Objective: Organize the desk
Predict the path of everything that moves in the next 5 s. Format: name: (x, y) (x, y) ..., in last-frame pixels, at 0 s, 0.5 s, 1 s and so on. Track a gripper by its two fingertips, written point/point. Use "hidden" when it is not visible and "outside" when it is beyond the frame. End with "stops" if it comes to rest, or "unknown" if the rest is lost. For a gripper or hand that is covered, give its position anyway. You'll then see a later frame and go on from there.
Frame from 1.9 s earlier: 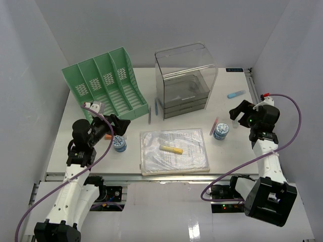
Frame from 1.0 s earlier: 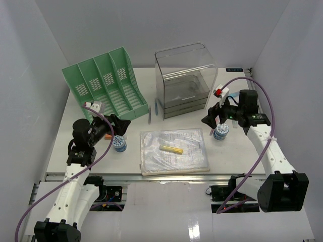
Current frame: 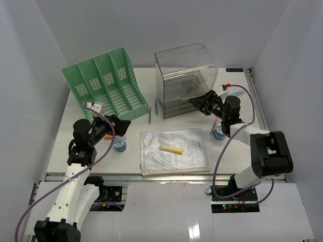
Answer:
clear hinged organizer lid: (187, 74) (187, 73) (188, 72) (189, 69) (190, 68) (190, 67) (191, 66) (193, 65) (194, 63) stops
robot's left gripper: (116, 117)/(130, 121) (117, 117)/(130, 121) (119, 117)/(132, 122) (139, 111)/(148, 115) (166, 101)/(178, 104) (172, 93)/(183, 94) (180, 95)/(181, 95) (182, 93)/(183, 93) (182, 89)/(183, 89) stops
robot's right gripper: (190, 100)/(194, 104) (191, 95)/(192, 98) (192, 95)/(192, 96) (198, 93)/(198, 93) (200, 92)/(200, 93) (200, 92)/(200, 92) (199, 92)/(199, 95) (201, 103)/(209, 99) (214, 129)/(227, 123) (215, 132)/(228, 127) (217, 131)/(227, 127)

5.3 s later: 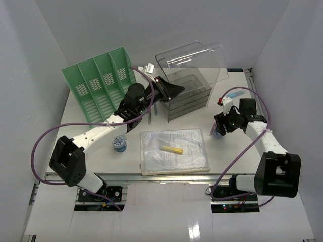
clear hinged organizer lid: (194, 62) (195, 58) (197, 53) (197, 53) (197, 54) (196, 54) (195, 57) (194, 59) stops
blue jar with patterned lid: (220, 129) (205, 108) (197, 94) (195, 89) (191, 85) (189, 82) stops
robot's left gripper: (182, 87)/(183, 87) (183, 77)/(183, 77) (183, 71)/(184, 70) (184, 69)/(184, 69) (183, 70)/(184, 70) (182, 72)/(183, 72) (180, 74)/(180, 74) stops
robot's right gripper: (216, 130)/(225, 123) (195, 115)/(197, 101) (193, 101)/(200, 88) (193, 93)/(202, 83) (188, 93)/(198, 81) (180, 111)/(183, 94) (156, 155)/(152, 140) (122, 151)/(123, 137) (114, 147)/(118, 133) (114, 148)/(116, 137) (152, 161)/(146, 148)

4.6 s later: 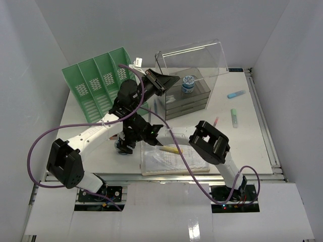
clear hinged organizer lid: (193, 60) (193, 59) (193, 59) (194, 57) (195, 55) (195, 55) (193, 62) (190, 72) (188, 75) stops
blue jar with patterned lid: (122, 147) hidden hidden hidden (179, 94) (177, 92) stops
robot's left gripper: (178, 77)/(178, 76) (178, 74)/(178, 74) (178, 75)/(178, 74) (179, 70)/(180, 70) (180, 70)/(180, 69) (180, 70)/(180, 69) (179, 77)/(179, 76) (173, 105)/(181, 97) (160, 133)/(173, 126) (151, 130)/(160, 132) (141, 134)/(150, 135)
robot's right gripper: (118, 152)/(119, 140) (164, 158)/(158, 145) (183, 118)/(187, 105) (178, 102)/(184, 90) (172, 99)/(178, 88) (171, 99)/(178, 84) (182, 130)/(179, 113) (194, 151)/(191, 133) (199, 131)/(202, 118) (194, 114)/(203, 113) (192, 105)/(194, 107)

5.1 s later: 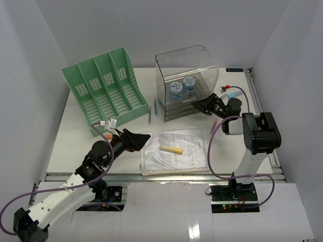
smoky transparent drawer: (183, 105) (183, 104) (183, 103) (188, 108) stops
yellow highlighter: (171, 150) (171, 150) (171, 150) (171, 150) (171, 150) hidden hidden (172, 144) (172, 143) (173, 142) hidden
robot's left gripper: (141, 134)/(150, 135) (141, 135)/(149, 135) (143, 138)/(152, 138) (147, 150)/(157, 148) (135, 150)/(146, 144) (128, 149)/(138, 142) (123, 152)/(133, 145) (122, 152)/(132, 145) (122, 152)/(132, 145) (124, 151)/(130, 145) (123, 149)/(130, 143)
robot's right gripper: (192, 103)/(194, 105) (192, 102)/(193, 103) (193, 103)/(193, 103) (201, 112)/(202, 115) (194, 121)/(199, 119) (173, 151)/(173, 135) (167, 162)/(167, 146) (166, 154)/(167, 137) (171, 147)/(177, 137) (173, 146)/(174, 143) (189, 117)/(189, 112)

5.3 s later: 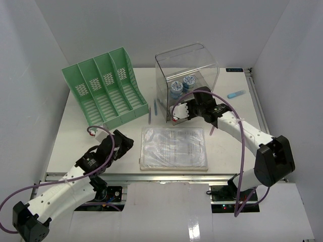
robot's left gripper: (123, 148)/(132, 140) (123, 147)/(134, 137) (118, 146)/(127, 133) (117, 143)/(124, 133) (118, 140)/(122, 133) (116, 149)/(118, 146) (136, 137)/(139, 136) (182, 122)/(184, 126) (187, 107)/(189, 111) (182, 102)/(189, 113) (169, 106)/(181, 119)
robot's right gripper: (192, 106)/(192, 102) (194, 111)/(190, 99) (191, 113)/(193, 97) (191, 134)/(194, 118) (192, 137)/(195, 121) (193, 137)/(196, 120) (198, 129)/(203, 114) (216, 118)/(226, 107) (221, 117)/(232, 106) (222, 118)/(234, 109) (228, 107)/(242, 105)

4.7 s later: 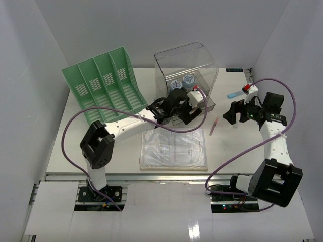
green highlighter: (234, 118) (234, 118) (234, 118) (234, 118) (234, 122) hidden hidden hidden (188, 110) stops
robot's left gripper: (183, 101)/(193, 115) (153, 110)/(167, 123) (140, 115)/(154, 125) (136, 114)/(151, 124) (135, 115)/(150, 124) (130, 114)/(146, 122) (126, 114)/(142, 122) stops
robot's right gripper: (223, 115)/(236, 110) (230, 109)/(244, 108) (231, 113)/(242, 112) (232, 119)/(238, 118) (231, 121)/(234, 121) (203, 107)/(203, 103) (191, 106)/(189, 99) (199, 107)/(199, 91) (227, 95)/(241, 91) (232, 82)/(245, 88) (231, 87)/(242, 94)

